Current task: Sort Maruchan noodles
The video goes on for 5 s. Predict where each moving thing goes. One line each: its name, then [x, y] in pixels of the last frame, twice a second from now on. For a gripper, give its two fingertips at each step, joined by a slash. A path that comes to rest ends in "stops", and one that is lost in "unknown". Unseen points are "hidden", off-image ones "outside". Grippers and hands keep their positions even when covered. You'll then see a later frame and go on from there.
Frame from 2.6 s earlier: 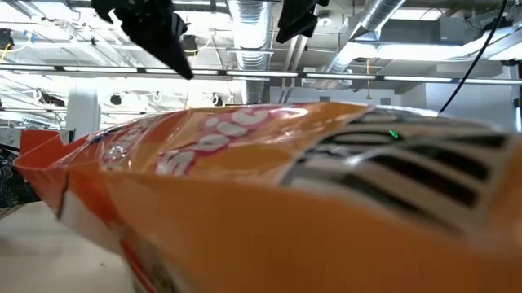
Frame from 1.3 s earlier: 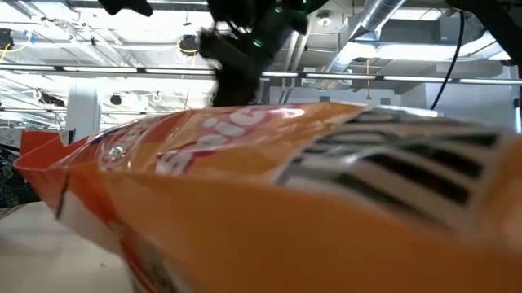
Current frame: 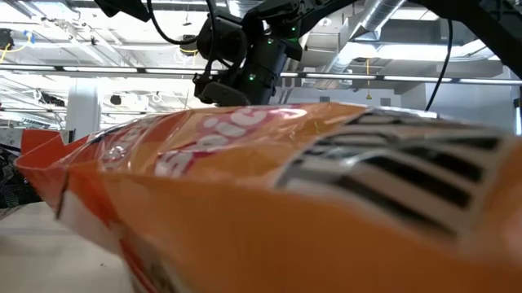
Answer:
orange and red noodle packet: hidden hidden [331, 98] [359, 100] hidden hidden hidden hidden hidden hidden hidden
robot's right gripper: [229, 177]/[229, 177] [262, 127]/[262, 127] [317, 80]/[317, 79] [346, 117]/[346, 117] [343, 143]/[343, 143] [344, 148]/[344, 144] [343, 146]/[344, 136] [343, 146]/[344, 136] [350, 139]/[351, 129] [391, 123]/[390, 115] [435, 104]/[433, 96]

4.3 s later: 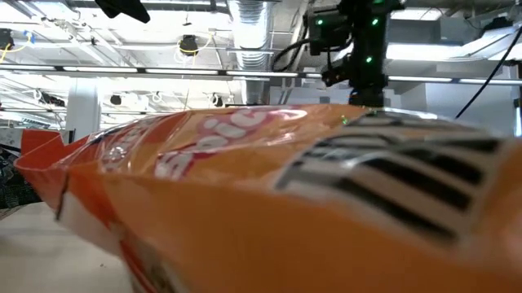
robot's left gripper: [148, 18]/[148, 18] [146, 17]/[146, 17] [145, 18]/[145, 18] [144, 18]/[144, 18] [144, 18]/[144, 18] [143, 20]/[143, 20] [139, 24]/[139, 24] [138, 26]/[138, 26] [129, 28]/[129, 28] [128, 42]/[125, 31] [165, 14]/outside
robot's right gripper: [365, 125]/[366, 116] [420, 116]/[416, 107] [461, 83]/[466, 83] [514, 82]/outside [512, 123]/outside [507, 151]/outside [519, 179]/outside outside outside [511, 164]/[511, 164] [421, 88]/[421, 88]

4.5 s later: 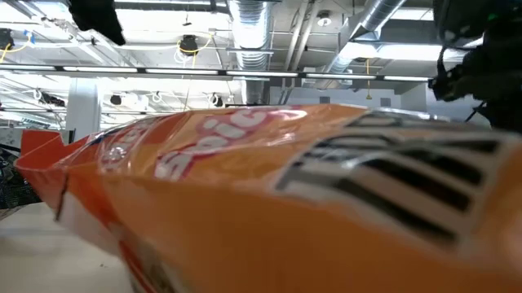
yellow noodle packet: hidden hidden hidden [270, 37] [268, 37] [266, 37] [264, 37] [267, 33] [268, 30] [267, 55] [233, 93]
robot's left gripper: [128, 42]/[125, 31] [165, 14]/outside [189, 12]/outside [212, 22]/[220, 2] [229, 31]/[237, 12] [234, 21]/outside [239, 37]/[246, 15] [245, 39]/[248, 30] [247, 35]/[247, 34] [239, 50]/[239, 50] [217, 73]/[217, 73]
robot's right gripper: [511, 164]/[511, 164] [421, 88]/[421, 88] [329, 33]/[329, 33] [282, 32]/[283, 32] [274, 30]/[274, 30] [275, 31]/[275, 31] [270, 25]/[270, 25] [265, 19]/[265, 19] [265, 19]/[267, 19] [266, 25]/[274, 20] outside

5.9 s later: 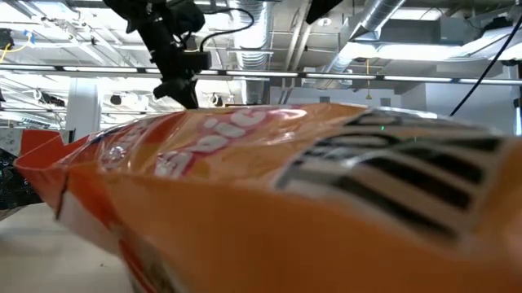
robot's left gripper: [200, 112]/[200, 112] [200, 130]/[200, 130] [202, 123]/[201, 126] [211, 114]/[211, 114] [211, 146]/[210, 146] [201, 154]/[200, 153] [209, 155]/[209, 156] [209, 149]/[209, 149] [203, 137]/[203, 138] [208, 123]/[207, 125] [202, 123]/[202, 124]
robot's right gripper: [307, 23]/[314, 16] [307, 23]/[315, 18] [308, 24]/[316, 18] [310, 26]/[317, 19] [312, 28]/[319, 21] [312, 28]/[319, 21] [312, 28]/[319, 21] [312, 28]/[319, 21] [312, 28]/[319, 21] [313, 30]/[320, 23] [313, 38]/[319, 32]

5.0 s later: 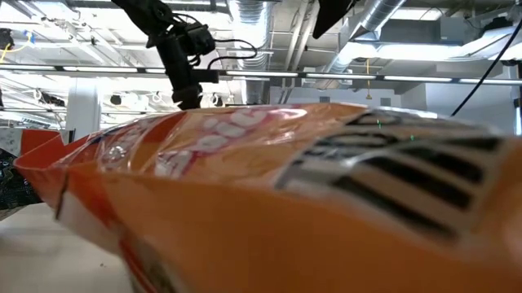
robot's left gripper: [202, 123]/[202, 124] [197, 125]/[197, 125] [195, 135]/[195, 134] [194, 138]/[194, 138] [187, 135]/[187, 135] [194, 135]/[194, 135] [194, 134]/[193, 135] [195, 112]/[196, 112] [199, 69]/[198, 63] [191, 30]/[187, 19] outside
robot's right gripper: [313, 38]/[319, 32] [313, 38]/[319, 32] [313, 38]/[319, 32] [313, 38]/[319, 32] [313, 38]/[319, 32] [313, 38]/[319, 32] [313, 38]/[319, 32] [314, 40]/[317, 37] [318, 23]/[319, 29] outside/[319, 11] outside

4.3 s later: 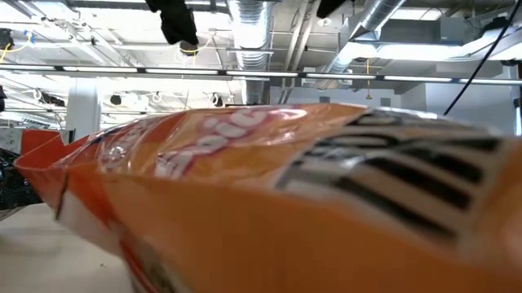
orange spicy chicken noodle packet: [294, 199] [294, 199] [294, 199] [293, 200] [291, 201] [272, 196] [261, 191] [319, 129] [359, 63] [372, 61] [379, 94]
robot's left gripper: [196, 40]/[193, 31] [177, 7]/outside outside outside outside outside outside outside outside outside [187, 2]/outside
robot's right gripper: outside/[320, 16] outside/[315, 3] outside outside/[302, 67] [358, 114]/[285, 129] [350, 259]/[298, 231] [306, 240]/[304, 239] [338, 76]/[337, 76] [349, 62]/[349, 62] [356, 38]/[356, 38] [372, 87]/[372, 87]

